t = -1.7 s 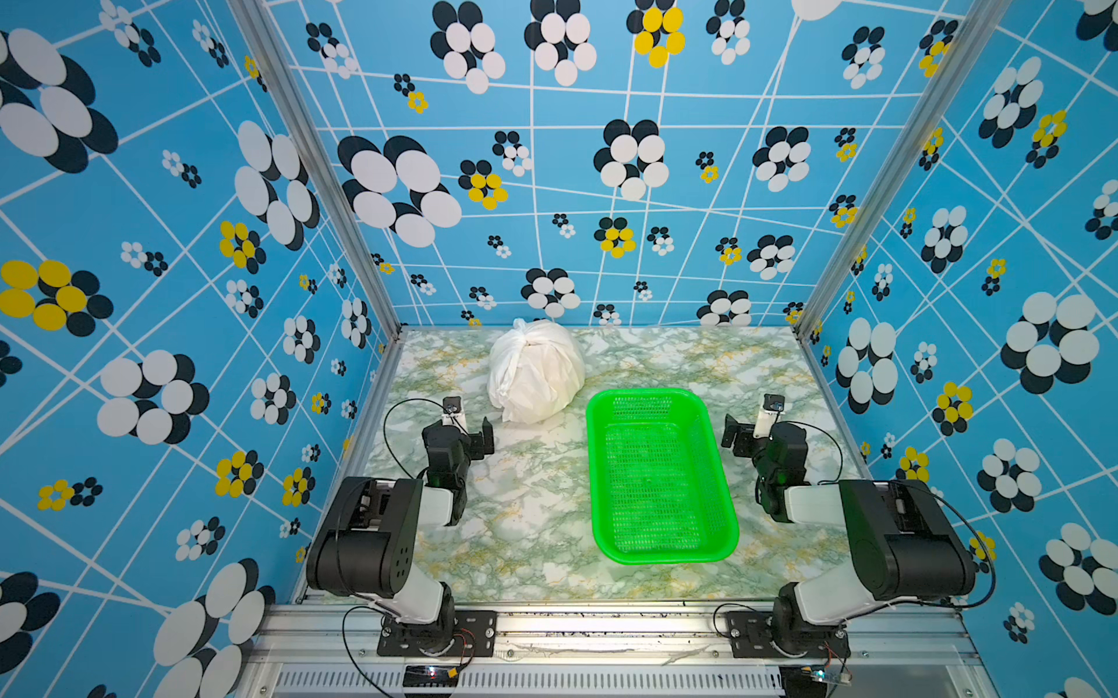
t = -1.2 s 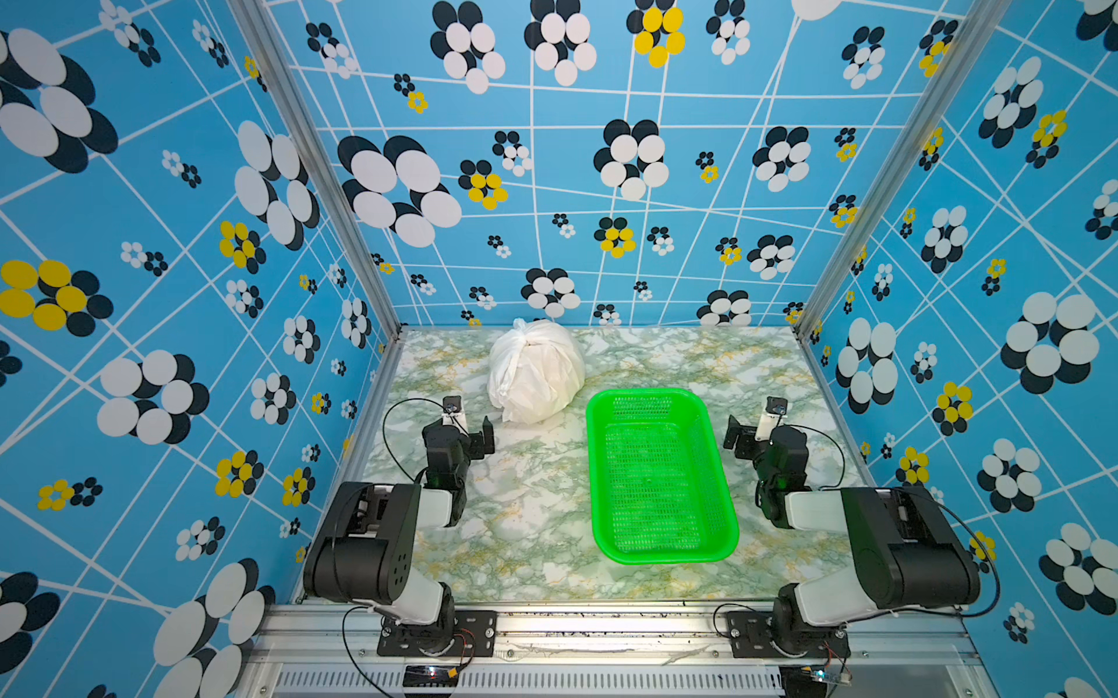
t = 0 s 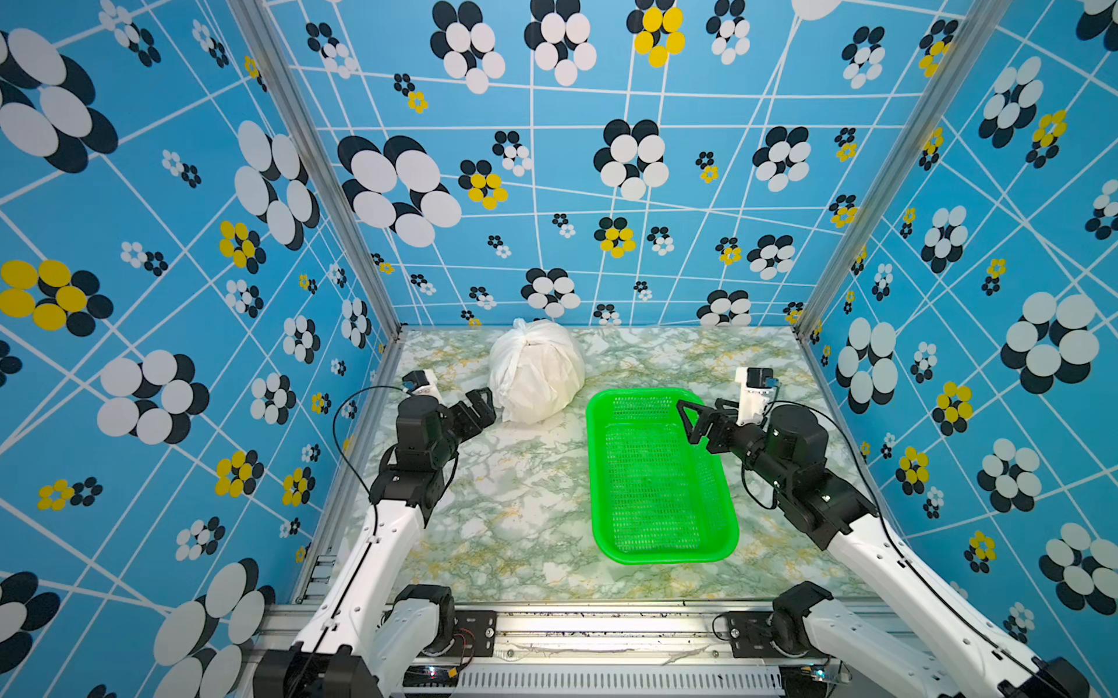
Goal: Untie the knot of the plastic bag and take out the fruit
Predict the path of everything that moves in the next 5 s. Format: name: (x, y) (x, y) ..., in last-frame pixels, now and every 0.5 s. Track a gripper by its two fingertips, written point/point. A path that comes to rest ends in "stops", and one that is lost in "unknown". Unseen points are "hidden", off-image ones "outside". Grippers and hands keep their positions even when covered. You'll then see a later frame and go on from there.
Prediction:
white plastic bag: (535, 372) (535, 372) (536, 372) (520, 411) (505, 440) (498, 454) (514, 461) (521, 476) stops
robot's left gripper: (452, 407)/(487, 389) (475, 383)/(510, 370) (492, 362)/(507, 358) (490, 410)/(490, 410) (450, 457)/(476, 448) (421, 475)/(463, 450) (435, 473)/(476, 451) (454, 457)/(496, 442) stops
robot's right gripper: (679, 403)/(715, 402) (639, 421)/(673, 414) (615, 424)/(649, 413) (594, 398)/(621, 391) (523, 378)/(556, 360) (489, 409)/(515, 390) (529, 414)/(530, 414) (543, 450)/(557, 447) (547, 423)/(588, 409) (525, 445)/(548, 421) (543, 437)/(544, 437)

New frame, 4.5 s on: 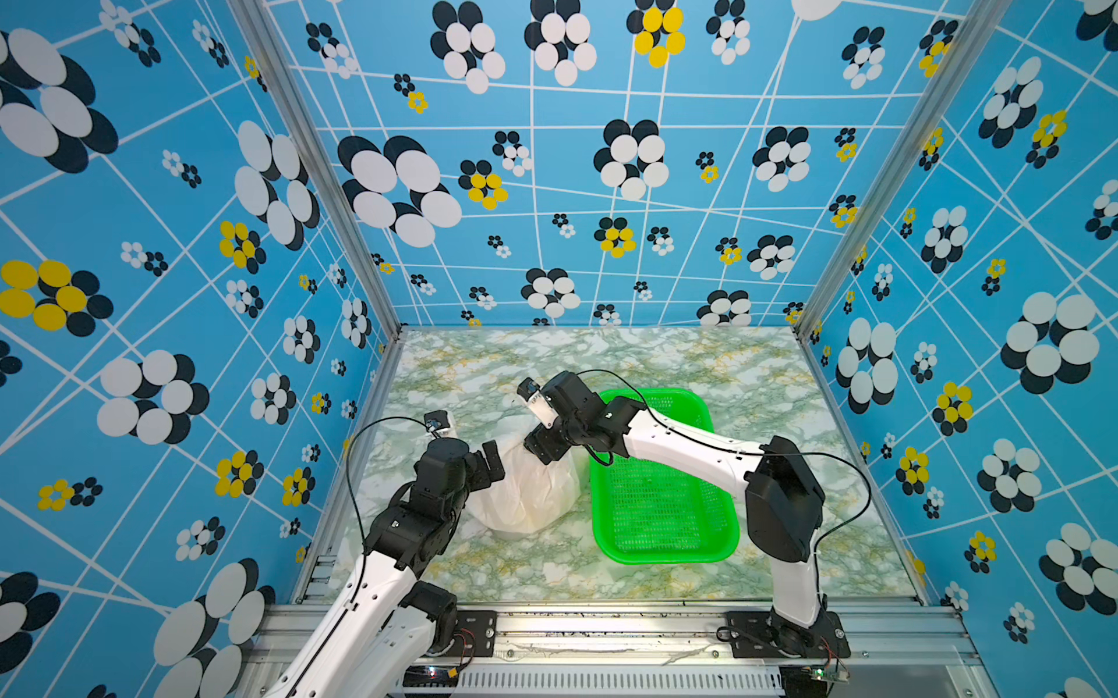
white plastic bag: (524, 478) (526, 480) (527, 485) (527, 489) (524, 495) (521, 498) (518, 500) (515, 501) (515, 501) (515, 497) (517, 484)
robot's left gripper: (448, 454)/(494, 442) (450, 452)/(496, 442) (459, 455)/(504, 446) (473, 455)/(512, 450) (482, 456)/(513, 452) (483, 446)/(514, 441) (485, 446)/(515, 440) (475, 459)/(504, 448) (482, 461)/(506, 449) (493, 449)/(493, 449) (452, 429)/(452, 429)
robot's right gripper: (525, 445)/(548, 421) (543, 437)/(544, 437) (544, 449)/(544, 448) (544, 449)/(544, 449) (536, 460)/(536, 460) (532, 465)/(532, 465) (526, 477)/(527, 476) (526, 476)/(526, 476) (525, 476)/(525, 476) (529, 476)/(529, 475) (558, 444)/(559, 443)

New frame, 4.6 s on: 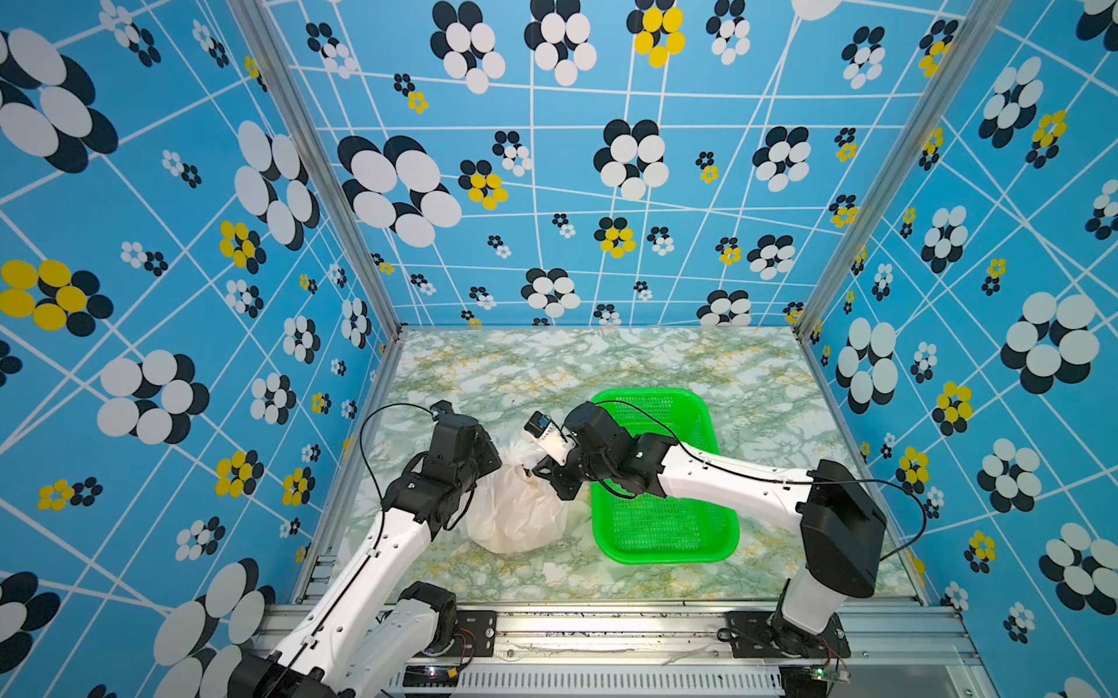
white plastic bag: (515, 496) (517, 482) (519, 468) (519, 471) (517, 471) (519, 473) (525, 475) (528, 475) (527, 473) (525, 473) (508, 469)
robot's left gripper: (484, 444)/(484, 444) (449, 428)/(449, 428) (437, 429)/(437, 429) (436, 437)/(440, 435) (434, 453)/(472, 433) (440, 460)/(478, 439) (468, 451)/(505, 435) (479, 441)/(503, 427) (466, 420)/(466, 420) (467, 439)/(467, 439) (450, 435)/(491, 430)
robot's right gripper: (534, 472)/(534, 472) (563, 439)/(563, 439) (588, 434)/(588, 434) (582, 445)/(602, 430) (532, 432)/(559, 400) (537, 427)/(537, 426) (551, 424)/(551, 423) (557, 434)/(558, 434) (580, 425)/(581, 425) (592, 418)/(617, 410) (567, 417)/(604, 397)

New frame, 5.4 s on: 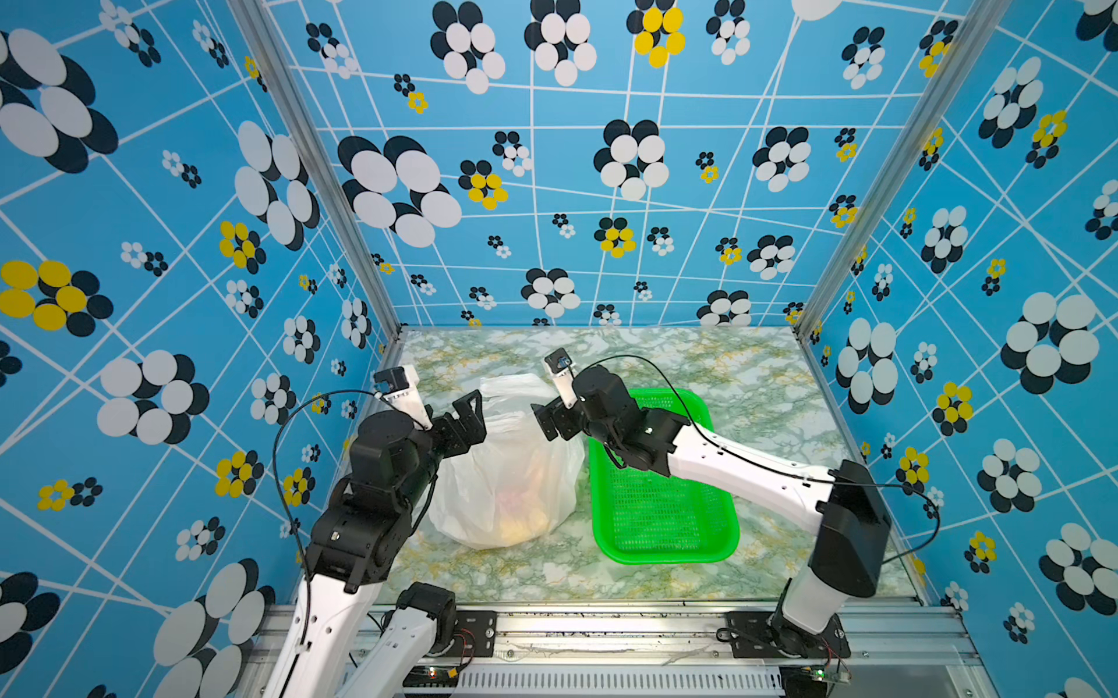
white plastic bag: (505, 468) (505, 469) (511, 471) (519, 470) (501, 424) (506, 416) (505, 453) stops
robot's left gripper: (434, 407)/(481, 395) (465, 445)/(496, 416) (485, 449)/(505, 416) (495, 421)/(502, 405) (452, 355)/(452, 354) (453, 397)/(453, 397) (439, 448)/(471, 425) (449, 350)/(481, 350) (498, 362)/(541, 376) (480, 378)/(524, 396) (491, 383)/(535, 407)
robot's right gripper: (533, 406)/(571, 379) (505, 398)/(536, 370) (517, 390)/(517, 389) (534, 394)/(534, 393) (553, 361)/(554, 360) (544, 332)/(544, 332) (559, 387)/(560, 387) (567, 397)/(595, 390) (566, 438)/(593, 430) (555, 453)/(582, 445) (546, 451)/(574, 445)

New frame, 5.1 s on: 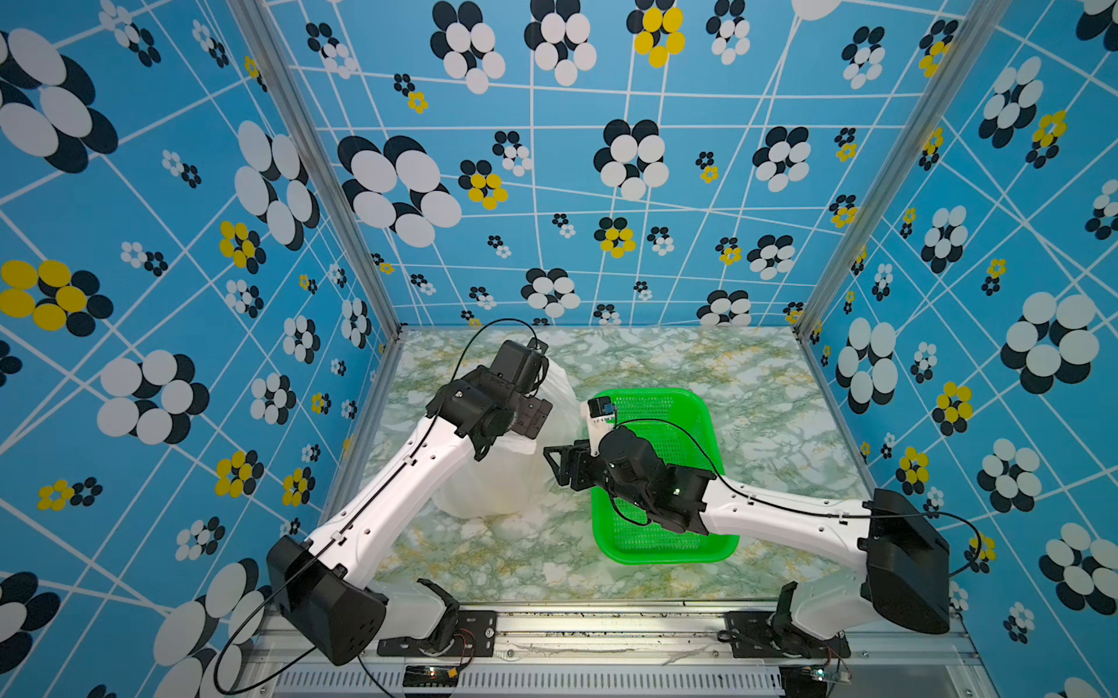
white plastic bag: (501, 447) (501, 447) (498, 449) (490, 440) (489, 422) (512, 434) (516, 446) (520, 457) (512, 460) stops
green plastic basket: (659, 475) (659, 475) (659, 475) (659, 475) (671, 475) (700, 474) (708, 474) stops
yellow banana: hidden (512, 423) (514, 418) (507, 407) (498, 405) (508, 431) (517, 448) (524, 463) stops
robot's left gripper: (490, 384)/(533, 408) (504, 373)/(504, 374) (502, 374)/(502, 374) (482, 371)/(482, 371) (444, 324)/(444, 324) (477, 384)/(477, 384) (492, 410)/(492, 410) (501, 423)/(501, 423) (506, 439)/(506, 439) stops
robot's right gripper: (545, 451)/(573, 445) (531, 447)/(559, 446) (514, 403)/(547, 414) (530, 398)/(531, 398) (533, 408)/(533, 408) (570, 474)/(571, 474) (558, 495)/(591, 474) (538, 528)/(567, 489) (557, 468)/(592, 445) (568, 528)/(589, 495) (534, 568)/(552, 526)

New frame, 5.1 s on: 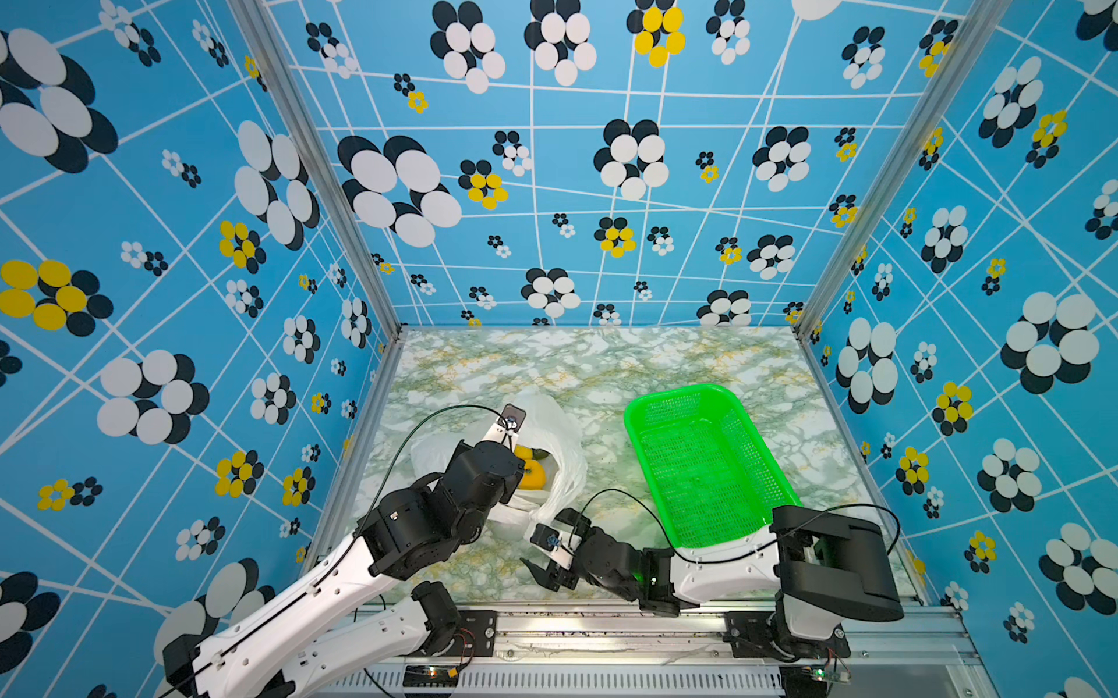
white plastic bag: (508, 461) (508, 461) (509, 460) (513, 460) (512, 472) (512, 484) stops
robot's left gripper: (503, 439)/(503, 439) (504, 439)/(504, 439) (496, 427)/(496, 428) (489, 401)/(489, 401) (481, 403)/(481, 403) (481, 426)/(482, 426) (486, 432)/(487, 432) stops
robot's right gripper: (523, 558)/(543, 514) (515, 517)/(541, 474) (514, 511)/(515, 509) (518, 581)/(530, 547) (507, 628)/(517, 582) (525, 561)/(539, 535) (514, 515)/(549, 479) (596, 469)/(617, 458) (593, 524)/(621, 492) (511, 526)/(518, 517) (515, 566)/(544, 529)

